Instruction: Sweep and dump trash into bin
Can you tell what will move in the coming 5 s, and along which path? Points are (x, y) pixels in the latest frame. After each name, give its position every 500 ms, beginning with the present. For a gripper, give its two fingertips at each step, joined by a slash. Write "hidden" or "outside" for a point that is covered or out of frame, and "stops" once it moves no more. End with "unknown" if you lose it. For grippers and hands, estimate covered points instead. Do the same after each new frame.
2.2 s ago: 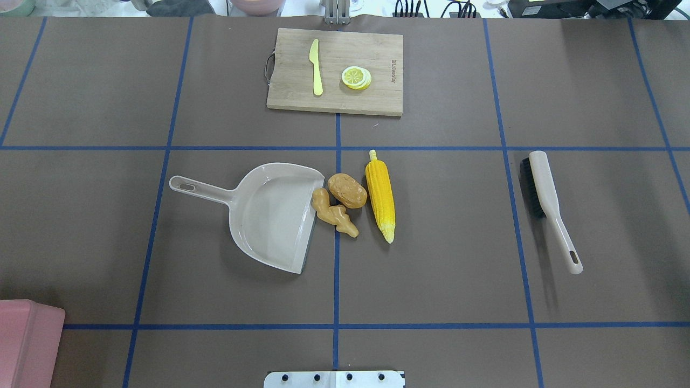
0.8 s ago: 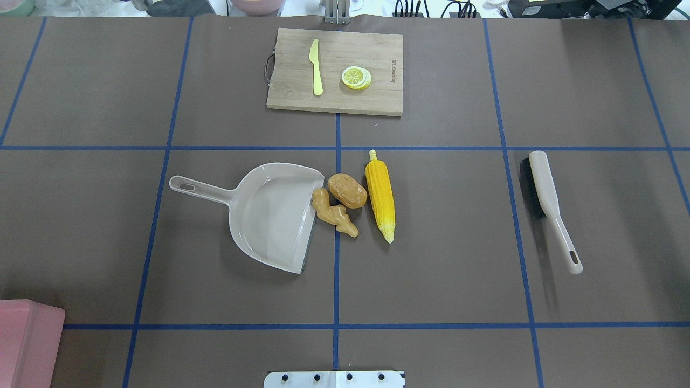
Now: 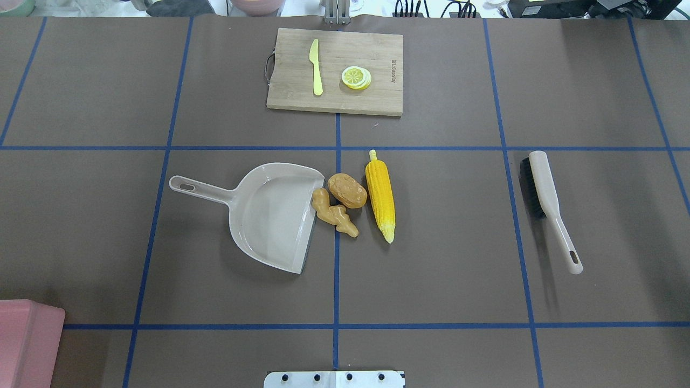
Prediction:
white brush with black bristles: (549, 205) (549, 205) (549, 205) (549, 205) (549, 205) (549, 205) (549, 205) (549, 205) (549, 204) (548, 203) (552, 190)
robot's left gripper: outside outside (74, 136)/(98, 162) (135, 144)/(155, 178) (158, 126)/(169, 168) (152, 131)/(162, 173) (171, 148)/(177, 190) (196, 172)/(194, 213) (197, 175)/(193, 215) (193, 175)/(189, 214) (199, 168)/(195, 206)
robot's right gripper: outside outside (646, 162)/(687, 168) (568, 201)/(606, 201) (540, 228)/(577, 226) (525, 231)/(562, 228) (524, 245)/(562, 243) (532, 247)/(562, 247) (537, 248)/(560, 248) (535, 247)/(549, 247) (542, 229)/(553, 229)

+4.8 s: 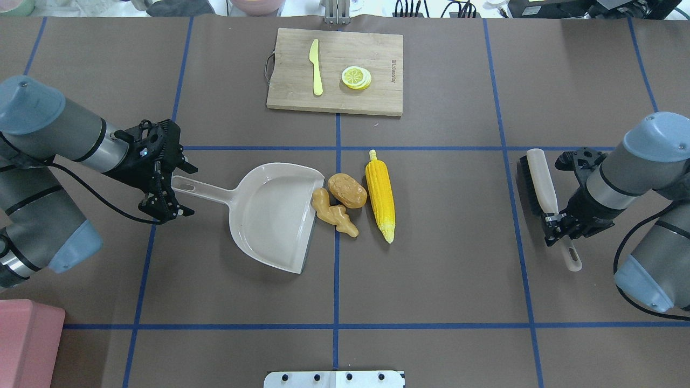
white brush with black bristles: (548, 203) (549, 176) (506, 165) (472, 174) (458, 177) (448, 179) (420, 195) (397, 199) (389, 200) (379, 206) (366, 216)
yellow corn cob: (381, 196) (381, 196) (381, 196) (381, 196) (381, 196) (381, 196) (381, 196) (378, 196) (369, 197) (358, 200) (345, 204)
brown potato: (347, 191) (347, 191) (347, 191) (347, 191) (347, 191) (347, 191) (347, 191) (347, 191) (343, 191) (333, 191) (321, 195)
tan ginger root: (333, 214) (333, 214) (333, 214) (333, 214) (333, 214) (333, 214) (333, 214) (333, 215) (331, 217) (327, 220) (319, 227)
robot's right gripper: (537, 239)/(548, 239) (535, 218)/(547, 219) (493, 211)/(505, 210) (463, 225)/(474, 221) (451, 222)/(462, 219) (438, 219)/(450, 217) (410, 238)/(422, 236) (389, 234)/(401, 233) (379, 232)/(390, 231) (369, 242)/(381, 241) (356, 253)/(367, 252)

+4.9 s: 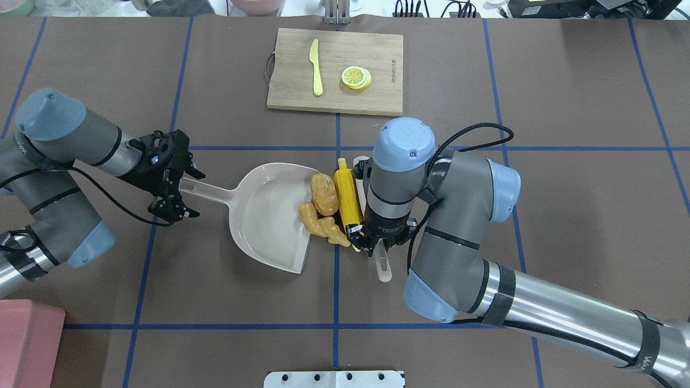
white brush with black bristles: (370, 214) (351, 221) (332, 228) (323, 229) (315, 228) (308, 228) (308, 230) (309, 231) (312, 234) (321, 238) (333, 242)
yellow corn cob: (348, 204) (328, 207) (311, 210) (302, 211) (295, 212) (288, 212) (286, 212) (286, 211) (286, 209) stops
brown potato: (325, 194) (305, 201) (286, 201) (277, 201) (270, 202) (263, 203) stops
tan ginger root: (322, 225) (306, 237) (292, 244) (285, 247) (279, 248) (273, 249) (271, 248) (270, 247) (271, 244) (273, 242) (277, 243)
robot's left gripper: (201, 178)/(195, 213) (202, 179)/(196, 214) (202, 178)/(196, 213) (202, 179)/(196, 215) (201, 180)/(195, 215) (201, 183)/(195, 215) (201, 183)/(196, 214) (202, 185)/(197, 214) (204, 189)/(199, 211) stops
robot's right gripper: (359, 251)/(371, 250) (339, 258)/(350, 257) (318, 267)/(330, 266) (302, 266)/(314, 266) (292, 266)/(305, 266) (286, 265)/(298, 265) (287, 268)/(299, 268) (290, 270)/(303, 270) (293, 272)/(306, 272) (303, 276)/(315, 276) (316, 281)/(328, 281)

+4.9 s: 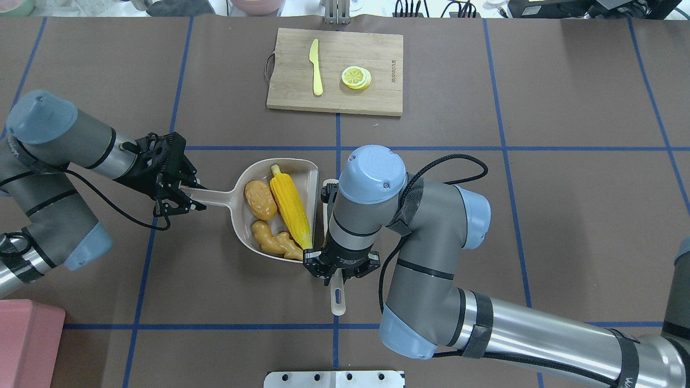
white dustpan: (267, 209) (269, 209) (271, 208) (272, 207) (262, 203) (200, 195) (97, 203) (23, 233) (9, 250) hidden hidden
white brush with black bristles: (332, 241) (336, 243) (341, 244) (353, 245) (393, 244) (461, 217) (533, 183) (583, 173) (632, 178) (654, 190) (658, 197)
yellow corn cob: (291, 208) (294, 208) (297, 209) (298, 209) (288, 204) (226, 195) (124, 202) (40, 236) (4, 278) hidden hidden
brown potato: (261, 200) (263, 200) (266, 200) (266, 199) (254, 196) (192, 191) (89, 202) (13, 231) hidden hidden hidden
tan ginger root: (276, 242) (279, 243) (282, 243) (284, 244) (274, 242) (210, 235) (109, 244) (29, 280) (2, 307) hidden hidden
robot's left gripper: (205, 193)/(202, 207) (205, 193)/(202, 207) (207, 192)/(204, 206) (210, 194)/(207, 209) (199, 194)/(196, 209) (142, 193)/(140, 209) (22, 214)/(20, 231) outside outside outside outside
robot's right gripper: (314, 280)/(327, 280) (324, 284)/(337, 284) (325, 284)/(337, 284) (333, 286)/(346, 286) (375, 290)/(388, 290) (445, 263)/(458, 263) (523, 232)/(536, 232) (576, 226)/(590, 225) (618, 233)/(632, 233) (643, 247)/(657, 248) (642, 255)/(656, 256)

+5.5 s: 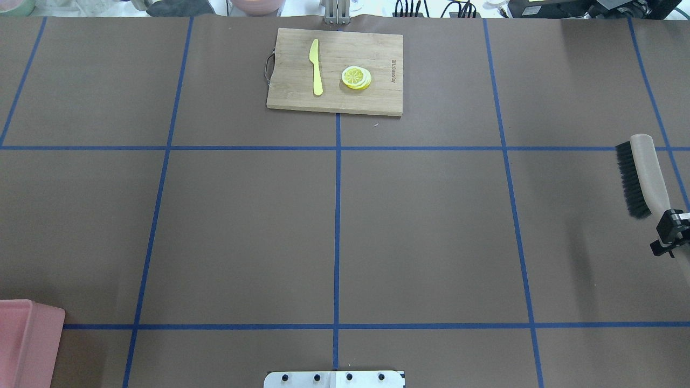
white brush with black bristles: (655, 203) (655, 209) (654, 210) (647, 205) (641, 199) (638, 197) (635, 196) (629, 198) (623, 199) stops
yellow corn cob: hidden hidden hidden hidden hidden hidden hidden hidden (7, 346) (10, 321) (10, 321)
brown potato: hidden hidden hidden hidden hidden hidden hidden hidden (5, 379) (6, 361) (6, 361)
tan ginger root: hidden hidden hidden hidden hidden hidden hidden hidden (6, 365) (9, 338) (9, 338)
robot's right gripper: (640, 257)/(653, 259) (643, 258)/(655, 258) (646, 257)/(658, 256) (637, 248)/(649, 247) (632, 244)/(643, 243) (628, 241)/(638, 240) (624, 240)/(635, 240) (622, 240)/(632, 239) (611, 237)/(644, 235) (609, 235)/(646, 233) (610, 232)/(647, 229)

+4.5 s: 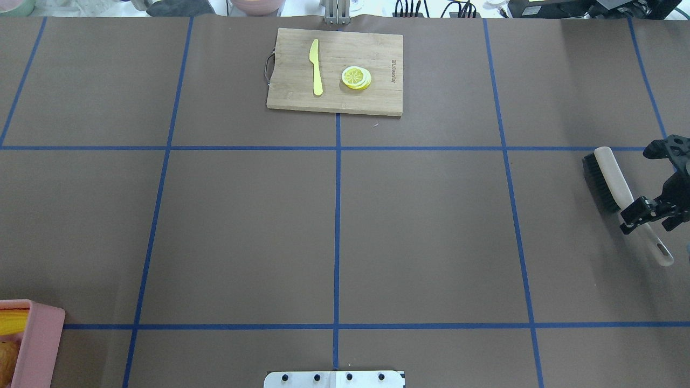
white dustpan: hidden hidden hidden hidden (5, 347) (13, 310) (58, 281) (133, 260) (192, 233) (230, 207) (243, 203)
robot's left gripper: outside outside outside outside outside outside outside (55, 260)/(52, 279) (120, 224)/(117, 241) (162, 197)/(160, 213) (180, 192)/(178, 207)
robot's right gripper: (609, 235)/(646, 233) (610, 232)/(647, 229) (641, 198)/(681, 197) (667, 156)/outside (683, 145)/outside outside outside outside outside outside outside

